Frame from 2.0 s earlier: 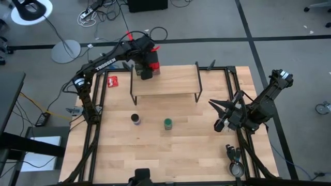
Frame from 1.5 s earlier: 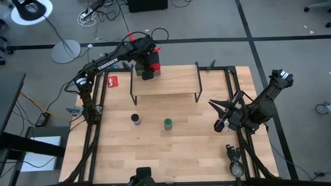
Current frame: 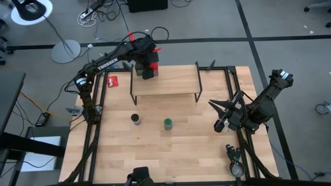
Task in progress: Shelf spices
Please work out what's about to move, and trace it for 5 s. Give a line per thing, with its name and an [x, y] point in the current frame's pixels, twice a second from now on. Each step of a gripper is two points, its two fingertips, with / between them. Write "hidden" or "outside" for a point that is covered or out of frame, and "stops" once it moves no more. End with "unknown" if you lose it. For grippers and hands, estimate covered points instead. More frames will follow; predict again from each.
robot's left gripper: [151, 62]/[153, 71] [157, 57]/[159, 66] [158, 67]/[158, 71] [154, 72]/[154, 72] [152, 73]/[152, 73] [150, 71]/[150, 71] [150, 72]/[150, 72] [155, 80]/[155, 80] [156, 66]/[156, 66] [139, 94]/[139, 94] [141, 105]/[141, 105]

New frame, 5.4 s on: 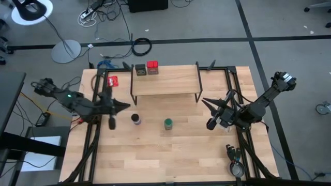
black-capped purple spice jar: [136, 119] [136, 119] [136, 119] [136, 119] [136, 119] [136, 119] [138, 116] [149, 100] [159, 84] [165, 75] hidden
robot's left gripper: [131, 105]/[131, 105] [133, 115]/[134, 121] [133, 112]/[136, 123] [133, 111]/[137, 121] [134, 113]/[138, 123] [136, 113]/[140, 122] [140, 115]/[142, 121] [151, 105]/[153, 111] [158, 74]/[162, 80] [167, 63]/[171, 68] [166, 59]/[170, 63]

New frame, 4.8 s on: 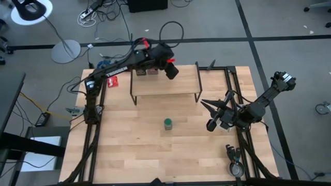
robot's left gripper: [168, 60]/[173, 65] [164, 58]/[169, 62] [164, 59]/[168, 63] [164, 61]/[169, 65] [164, 60]/[169, 66] [167, 56]/[173, 62] [175, 59]/[176, 61] [166, 71]/[166, 71] [168, 77]/[168, 77] [169, 78]/[169, 78] [165, 78]/[165, 78]

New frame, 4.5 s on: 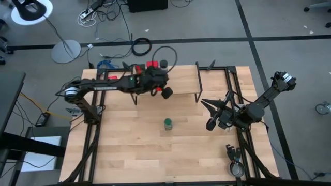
robot's left gripper: [169, 78]/[169, 78] [165, 78]/[165, 78] [163, 75]/[163, 75] [164, 74]/[164, 74] [165, 73]/[165, 73] [164, 71]/[164, 71] [165, 73]/[165, 73] [165, 73]/[165, 73] [164, 71]/[164, 71] [165, 70]/[165, 70] [168, 77]/[168, 77]

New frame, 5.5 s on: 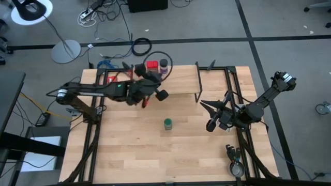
robot's left gripper: [162, 73]/[162, 73] [155, 83]/[155, 83] [153, 97]/[153, 97] [146, 106]/[146, 106] [140, 114]/[140, 114] [141, 120]/[141, 120] stops
robot's right gripper: [200, 102]/[201, 101] [191, 103]/[192, 101] [178, 101]/[179, 98] [159, 113]/[163, 102] [158, 121]/[162, 110] [161, 123]/[166, 113] [165, 126]/[171, 116] [165, 126]/[171, 116] [166, 125]/[172, 116] [164, 127]/[169, 118] [163, 125]/[167, 120]

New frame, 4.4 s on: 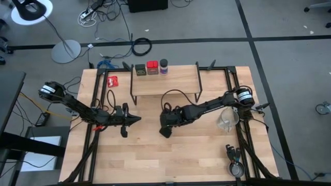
green-capped spice jar: hidden hidden hidden hidden hidden hidden [177, 73] [180, 66] hidden hidden [210, 44]
robot's right gripper: [163, 127]/[169, 118] [163, 125]/[167, 119] [160, 124]/[164, 119] [157, 120]/[160, 114] [158, 100]/[161, 94] [164, 81]/[169, 75] [171, 71]/[176, 66] [175, 64]/[180, 59] [168, 62]/[173, 57] [176, 50]/[182, 45] [203, 43]/[211, 37]

